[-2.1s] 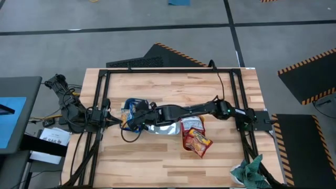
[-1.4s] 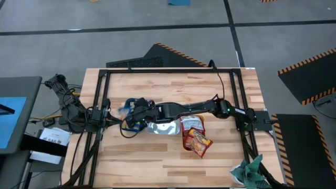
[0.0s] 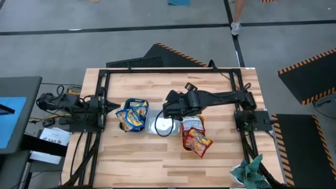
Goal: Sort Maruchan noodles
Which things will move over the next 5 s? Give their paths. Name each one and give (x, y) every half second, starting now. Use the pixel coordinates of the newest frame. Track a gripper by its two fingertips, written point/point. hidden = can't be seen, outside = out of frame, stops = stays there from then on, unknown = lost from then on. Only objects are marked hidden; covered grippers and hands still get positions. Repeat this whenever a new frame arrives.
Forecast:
robot's left gripper: (121, 106)/(121, 106) (126, 111)/(126, 111) (131, 112)/(131, 112) (133, 109)/(133, 109) stops
robot's right gripper: (178, 96)/(178, 96) (174, 97)/(174, 96) (176, 95)/(176, 94) (180, 98)/(180, 97) (185, 107)/(185, 107) (199, 108)/(199, 108) (204, 107)/(204, 107) stops

